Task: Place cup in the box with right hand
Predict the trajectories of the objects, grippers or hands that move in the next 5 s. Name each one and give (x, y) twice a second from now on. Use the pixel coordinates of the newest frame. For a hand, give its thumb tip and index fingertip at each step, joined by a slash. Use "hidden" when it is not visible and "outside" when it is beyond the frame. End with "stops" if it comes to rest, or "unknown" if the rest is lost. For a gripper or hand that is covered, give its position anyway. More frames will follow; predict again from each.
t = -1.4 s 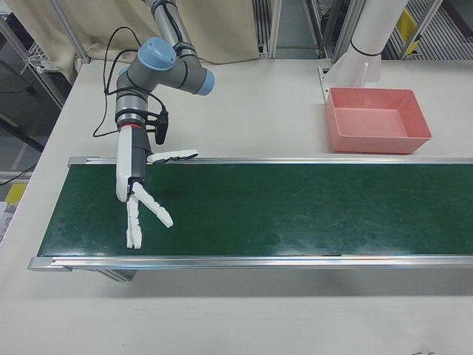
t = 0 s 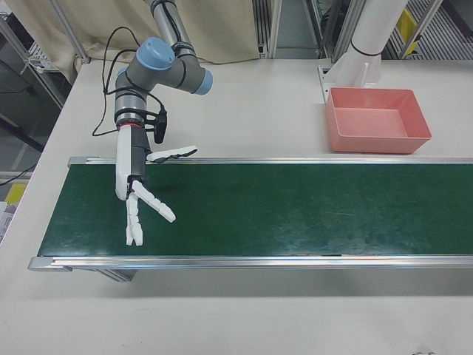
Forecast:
blue plastic cup: hidden hidden hidden hidden (438, 190) (414, 190) (365, 190) (317, 189) (268, 189) (228, 188) (212, 183)
white five-fingered robot hand: (196, 149)/(174, 220) (192, 161)/(174, 220) (188, 173)/(175, 220) (189, 174)/(176, 221) (197, 159)/(178, 221) (205, 153)/(185, 222) (214, 155)/(197, 224) (222, 157)/(208, 225) (230, 159)/(218, 226) (233, 162)/(226, 222) (221, 166)/(227, 205)

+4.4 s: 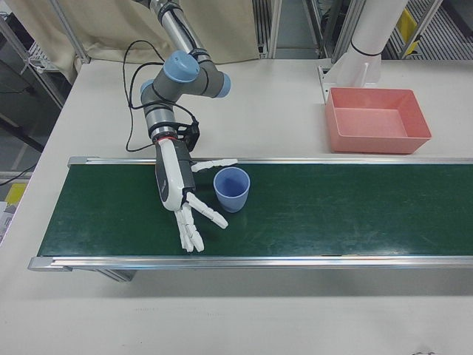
blue plastic cup: (231, 189) (216, 185) (224, 158) (277, 117) (360, 83) (383, 76) (381, 85) (358, 115) (342, 110) stops
white five-fingered robot hand: (236, 161)/(225, 226) (224, 165)/(226, 209) (232, 145)/(246, 176) (284, 106)/(306, 130) (366, 73)/(390, 90) (387, 65)/(413, 83) (390, 56)/(419, 79) (385, 40)/(421, 81) (381, 43)/(416, 89) (320, 75)/(329, 135) (257, 108)/(239, 182)

